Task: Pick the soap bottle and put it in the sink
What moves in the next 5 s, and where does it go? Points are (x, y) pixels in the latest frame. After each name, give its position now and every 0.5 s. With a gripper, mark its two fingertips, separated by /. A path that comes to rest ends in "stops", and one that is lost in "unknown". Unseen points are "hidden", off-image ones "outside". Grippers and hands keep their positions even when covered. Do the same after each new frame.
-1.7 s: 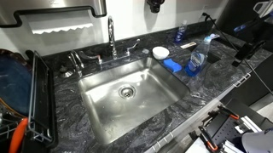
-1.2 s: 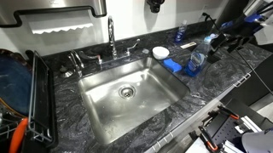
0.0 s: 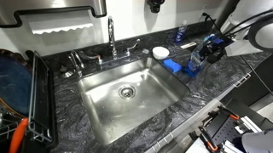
large blue dish soap bottle: (197, 59) (197, 59) (197, 59) (197, 59) (198, 59) (198, 59) (197, 58) (194, 58) (186, 58) (179, 59) (172, 59)
blue sponge: (172, 65) (172, 65) (172, 65) (172, 65) (172, 65) (172, 65) (172, 65) (171, 66) (168, 66) (166, 66) (165, 66)
gripper: (217, 57)/(202, 60) (217, 57)/(202, 60) (215, 59)/(200, 61) (215, 57)/(200, 59) (214, 50)/(199, 52) (213, 47)/(198, 49) (210, 48)/(200, 50) (206, 48)/(197, 49) (195, 49)/(188, 50) (189, 48)/(182, 50) (181, 49)/(174, 51)

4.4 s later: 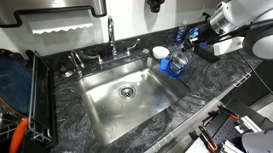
large blue dish soap bottle: (180, 59) (173, 59) (167, 59) (169, 59) (171, 59) (176, 55) (183, 54) (184, 54) (178, 55) (172, 55) (161, 61)
gripper: (190, 48)/(183, 50) (183, 49)/(176, 51) (177, 49)/(169, 50) (179, 49)/(171, 51) (179, 50)/(171, 52) (189, 42)/(180, 43) (195, 41)/(186, 43) (198, 40)/(188, 42) (196, 38)/(187, 41) (181, 40)/(174, 44) (166, 49)/(159, 54)

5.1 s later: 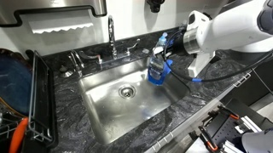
large blue dish soap bottle: (158, 62) (148, 68) (148, 69) (134, 78) (120, 88) (116, 92) (114, 95) (111, 98) stops
gripper: (163, 50)/(157, 56) (153, 55)/(146, 62) (152, 56)/(146, 63) (138, 62)/(133, 70) (122, 78)/(118, 87) (114, 84)/(111, 93) (112, 86)/(109, 95) (112, 87)/(110, 96) (111, 86)/(107, 101) (115, 87)/(110, 103) (124, 83)/(121, 100)

